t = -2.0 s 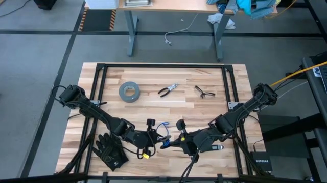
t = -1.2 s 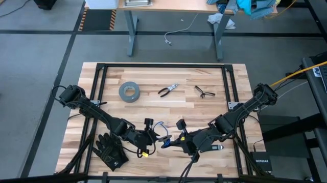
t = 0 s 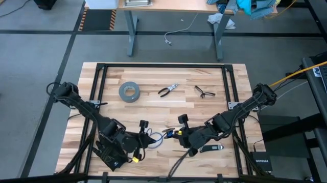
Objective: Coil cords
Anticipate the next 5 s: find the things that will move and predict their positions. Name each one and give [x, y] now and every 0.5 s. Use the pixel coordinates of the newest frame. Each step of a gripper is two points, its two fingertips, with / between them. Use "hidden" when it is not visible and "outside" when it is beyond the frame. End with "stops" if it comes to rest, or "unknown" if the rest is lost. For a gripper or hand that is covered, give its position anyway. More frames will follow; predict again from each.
blue cord: [156, 139] [156, 142] [160, 148] [163, 150] [163, 154] [163, 153] [165, 152] [165, 154] [167, 156] [169, 157] [170, 154]
robot's left gripper: [156, 141]/[156, 141] [158, 137]/[158, 138] [165, 136]/[165, 136] [169, 138]/[169, 138] [167, 142]/[167, 142] [170, 137]/[169, 140] [173, 134]/[171, 138] [170, 138]/[169, 142] [170, 137]/[169, 141] [171, 143]/[169, 147] [167, 148]/[167, 149]
robot's right gripper: [174, 137]/[174, 137] [173, 141]/[173, 141] [169, 151]/[169, 151] [170, 154]/[170, 154] [174, 162]/[174, 162] [176, 166]/[176, 166] [177, 167]/[177, 167] [180, 168]/[180, 168] [180, 170]/[180, 170] [179, 172]/[179, 172] [177, 162]/[177, 162]

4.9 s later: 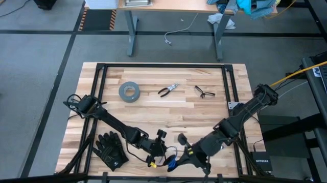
blue cord: [170, 155] [171, 150] [171, 147] [171, 145] [170, 141] [169, 138] [171, 139] [173, 141] stops
robot's left gripper: [167, 148]/[166, 150] [168, 149]/[168, 149] [161, 150]/[161, 150] [162, 147]/[162, 150] [162, 143]/[161, 148] [155, 139]/[154, 144] [156, 131]/[156, 137] [170, 131]/[171, 138] [177, 133]/[177, 141] [180, 129]/[180, 138] [182, 127]/[182, 135]
robot's right gripper: [178, 164]/[178, 164] [176, 158]/[176, 158] [176, 151]/[176, 151] [177, 149]/[177, 149] [178, 146]/[178, 146] [179, 146]/[179, 146] [178, 147]/[178, 147] [179, 148]/[179, 148] [182, 147]/[182, 147] stops

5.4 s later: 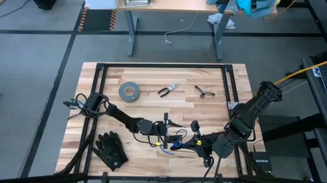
blue cord: [173, 141] [173, 141] [173, 141] [173, 141] [173, 141] [170, 141] [165, 140] [159, 139] [159, 141] [159, 143] [159, 146]
robot's left gripper: [183, 127]/[183, 135] [184, 127]/[185, 135] [185, 129]/[185, 133] [187, 130]/[187, 134] [187, 131]/[187, 132] [183, 133]/[183, 133] [177, 132]/[177, 133] [164, 127]/[164, 127] [165, 129]/[165, 129] [166, 130]/[166, 130] [169, 128]/[169, 128]
robot's right gripper: [182, 147]/[182, 147] [182, 146]/[182, 146] [182, 146]/[182, 146] [182, 146]/[182, 146] [182, 146]/[182, 146] [184, 144]/[184, 144] [187, 140]/[187, 140] [189, 141]/[189, 141] [181, 146]/[181, 146] [173, 146]/[173, 146] [170, 156]/[170, 156]

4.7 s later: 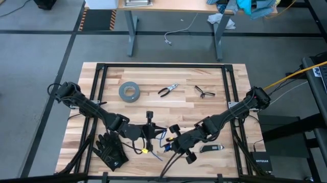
blue cord: [159, 144] [160, 148] [160, 151] [160, 154] [158, 155] [156, 155] [154, 154] stops
robot's left gripper: [167, 129]/[167, 129] [172, 133]/[172, 133] [172, 145]/[172, 145] [170, 145]/[170, 146] [166, 146]/[166, 146] [166, 149]/[166, 149] [165, 152]/[165, 152] [165, 152]/[165, 152] [163, 151]/[163, 151] [162, 144]/[162, 144] [162, 143]/[162, 143]
robot's right gripper: [172, 150]/[172, 150] [172, 160]/[172, 160] [173, 163]/[173, 163] [175, 169]/[175, 169] [176, 173]/[176, 173] [172, 171]/[172, 171] [170, 159]/[170, 159] [175, 147]/[175, 147] [179, 145]/[178, 145] [178, 146]/[178, 146] [177, 148]/[177, 148]

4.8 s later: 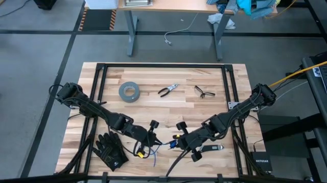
blue cord: [155, 151] [155, 152] [156, 152] [156, 152] [157, 151] [160, 153] [162, 154] stops
robot's left gripper: [162, 143]/[162, 143] [163, 145]/[163, 145] [163, 146]/[163, 146] [165, 145]/[165, 145] [170, 148]/[170, 148] [170, 153]/[170, 153] [172, 150]/[170, 154] [173, 144]/[171, 149] [165, 132]/[163, 136] [163, 143]/[161, 148] [162, 141]/[162, 146]
robot's right gripper: [177, 147]/[177, 147] [177, 150]/[177, 150] [176, 150]/[176, 149] [175, 153]/[175, 153] [175, 156]/[175, 156] [176, 164]/[176, 164] [177, 166]/[177, 166] [179, 168]/[179, 168] stops

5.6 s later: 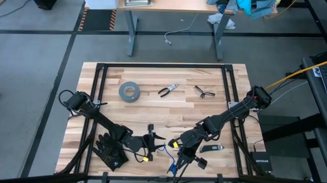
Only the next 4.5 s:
blue cord: [162, 152] [163, 152] [164, 152] [163, 152] [162, 151] [161, 151] [160, 150] [158, 147] [157, 145] [158, 144]
robot's left gripper: [165, 140]/[165, 145] [166, 141]/[166, 142] [168, 145]/[168, 146] [169, 151]/[169, 151] [165, 156]/[165, 156] [160, 154]/[160, 154] [159, 154]/[159, 154] [154, 151]/[154, 151] [154, 149]/[154, 149] [157, 146]/[157, 146]
robot's right gripper: [179, 168]/[179, 168] [178, 168]/[178, 168] [176, 170]/[176, 170] [172, 167]/[172, 167] [170, 153]/[170, 153] [172, 147]/[172, 147] [174, 144]/[174, 144] [175, 147]/[175, 147] [174, 147]/[174, 147] [174, 154]/[174, 154]

